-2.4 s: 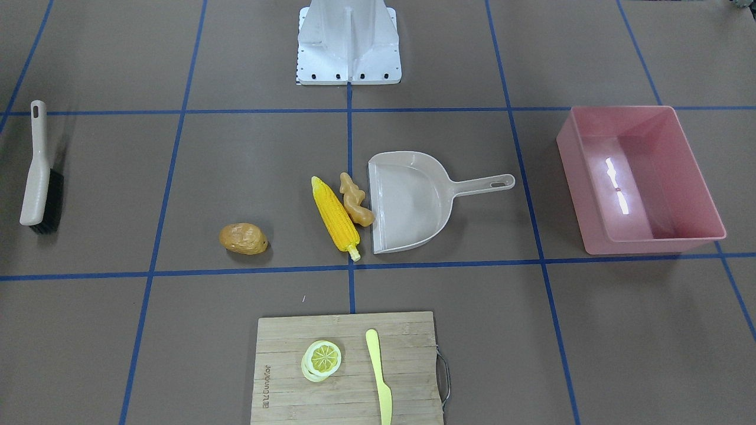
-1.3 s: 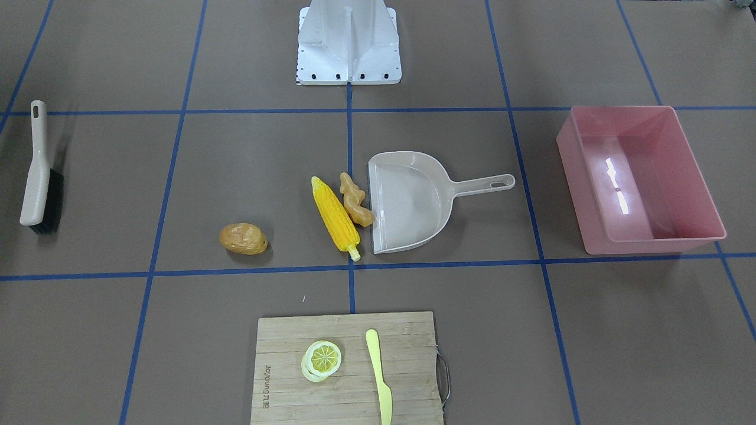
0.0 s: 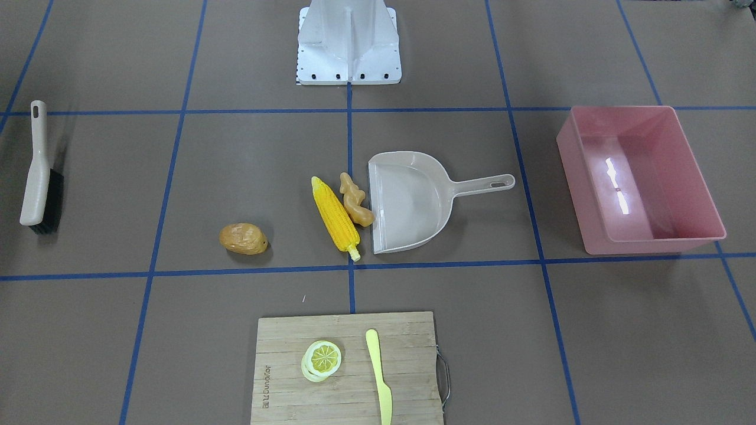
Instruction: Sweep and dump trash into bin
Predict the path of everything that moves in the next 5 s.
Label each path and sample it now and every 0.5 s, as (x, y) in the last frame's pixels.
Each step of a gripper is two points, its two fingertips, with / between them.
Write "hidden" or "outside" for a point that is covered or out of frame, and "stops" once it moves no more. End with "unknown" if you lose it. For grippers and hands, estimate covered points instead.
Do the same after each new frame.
robot's left gripper: outside outside outside outside outside outside/(706, 171) (616, 199)/(584, 163) (542, 196)/(525, 160) (529, 198)/(515, 162) (494, 215)/(483, 178) (474, 218)/(463, 181)
robot's right gripper: outside outside outside (3, 147)/outside (27, 126)/outside (39, 127)/outside (57, 131)/(16, 139) (62, 132)/(21, 139) (63, 138)/(28, 144) (56, 142)/(44, 144) (54, 139)/(43, 141)

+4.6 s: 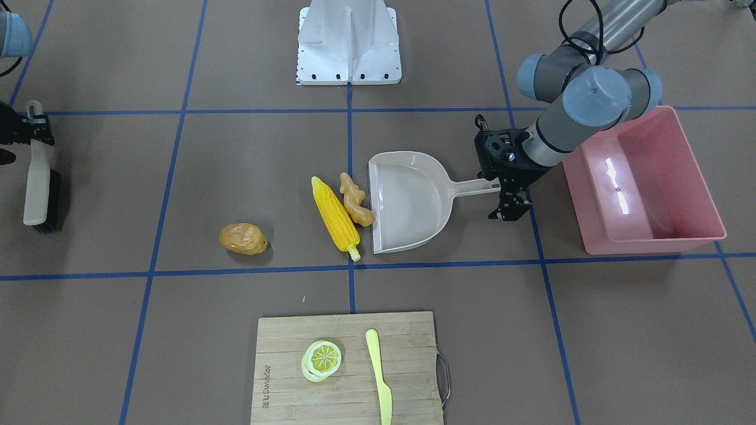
white brush with black bristles: (41, 178) (46, 187) (51, 196) (63, 206) (103, 217) (142, 226) (178, 226) (215, 225) (257, 220) (292, 220) (307, 211)
yellow corn cob: (335, 217) (335, 217) (335, 217) (335, 217) (335, 217) (335, 217) (335, 217) (335, 217) (335, 217) (337, 217) (352, 210)
ginger root: (354, 201) (354, 201) (354, 201) (354, 201) (354, 201) (354, 201) (354, 201) (354, 201) (354, 201) (356, 200) (369, 195)
brown potato: (243, 238) (243, 238) (243, 238) (243, 238) (243, 238) (244, 238) (245, 238) (248, 238) (283, 233) (316, 228) (331, 222)
robot's left gripper: (490, 217)/(479, 180) (472, 217)/(462, 180) (473, 211)/(463, 174) (481, 205)/(472, 168) (485, 201)/(477, 166) stops
robot's right gripper: (57, 142)/(45, 144) (52, 138)/(40, 140) (57, 149)/(43, 151) (73, 163)/(58, 166) (107, 167)/(93, 171) (150, 184)/(136, 186) (189, 186)/(176, 189) (223, 172)/(211, 174) (256, 170)/(244, 173) (292, 167)/(281, 169) (323, 152)/(313, 154)

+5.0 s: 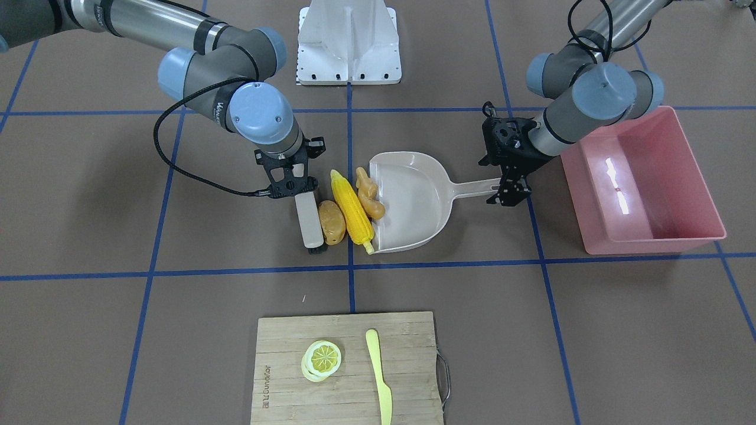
white brush with black bristles: (307, 211) (340, 203) (373, 194) (364, 202) (335, 212) (233, 210) (131, 208) (35, 206) (54, 193) (70, 193) (85, 194)
white dustpan: (419, 199) (420, 198) (420, 197) (420, 197) (424, 196) (465, 192) (507, 189) (552, 185) (676, 181) (688, 162) (693, 143)
yellow corn cob: (352, 210) (375, 201) (399, 191) (401, 188) (403, 187) (443, 183) (483, 180) (528, 176) (656, 175) (669, 159) (676, 143)
ginger root: (369, 195) (387, 185) (406, 176) (409, 173) (411, 172) (446, 167) (480, 162) (519, 157) (630, 155) (642, 141) (648, 127)
brown potato: (331, 222) (365, 220) (399, 218) (402, 217) (402, 217) (448, 213) (494, 208) (545, 204) (684, 198) (696, 181) (700, 163)
robot's left gripper: (487, 201)/(479, 169) (482, 192)/(479, 181) (480, 187)/(480, 186) (480, 187)/(480, 186) (479, 185)/(479, 184) (476, 184)/(476, 183) (492, 177)/(491, 176) (615, 149)/(614, 148) (718, 117)/(717, 116) (729, 80)/(727, 80) (734, 57)/(733, 56)
robot's right gripper: (323, 152)/(313, 154) (352, 144)/(341, 147) (376, 142)/(366, 145) (383, 146)/(372, 149) (350, 169)/(338, 172) (192, 237)/(178, 239) (90, 224)/(75, 226) (69, 159)/(57, 160) (81, 150)/(71, 151) (102, 154)/(91, 155) (117, 160)/(106, 161)

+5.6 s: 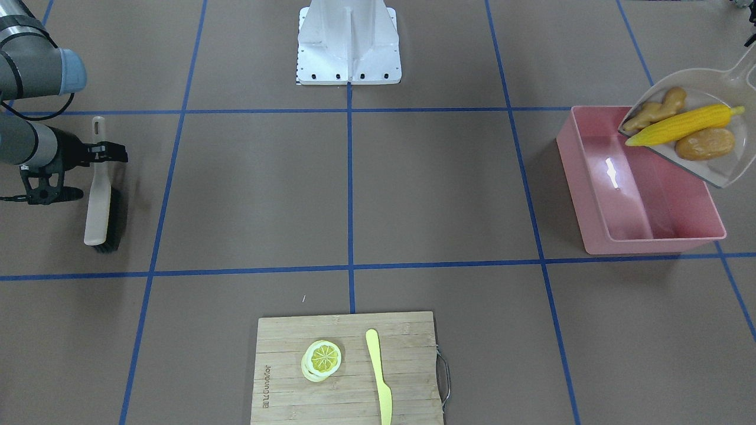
white dustpan: (699, 122) (697, 116) (695, 110) (692, 104) (604, 130) (511, 157) (432, 180) (425, 180) (417, 181) (411, 182) (410, 183)
yellow corn cob: (684, 125) (670, 156) (655, 186) (641, 217) stops
ginger root: (654, 111) (641, 131) (628, 150) (615, 170) stops
brown potato: (705, 144) (678, 172) (651, 200) (624, 227) stops
robot's left gripper: (749, 46)/(747, 46) outside/(755, 47) outside outside (696, 85)/(695, 84) (575, 144)/(574, 143) (493, 183)/(493, 182) (481, 180)/(481, 179) (470, 174)/(469, 171) (469, 183)/(464, 148) (496, 204)/(474, 169)
robot's right gripper: (129, 159)/(95, 163) (99, 168)/(58, 174) outside outside outside outside outside outside outside stops

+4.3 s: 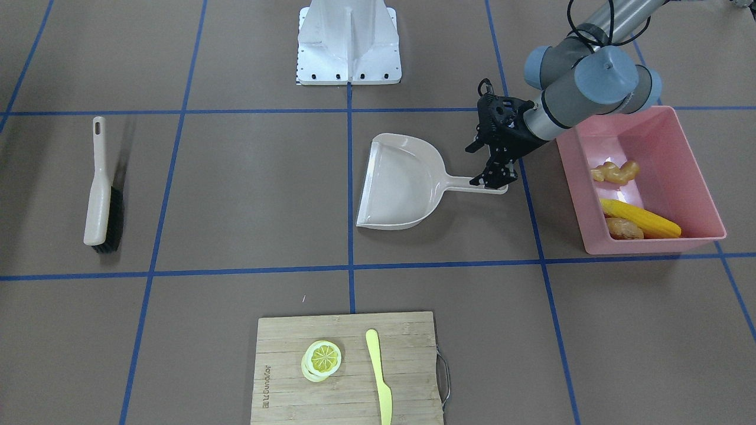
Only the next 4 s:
robot's left gripper: (469, 180)/(465, 160) (474, 188)/(464, 151) (577, 224)/(539, 197) outside/(708, 190) outside outside outside stops

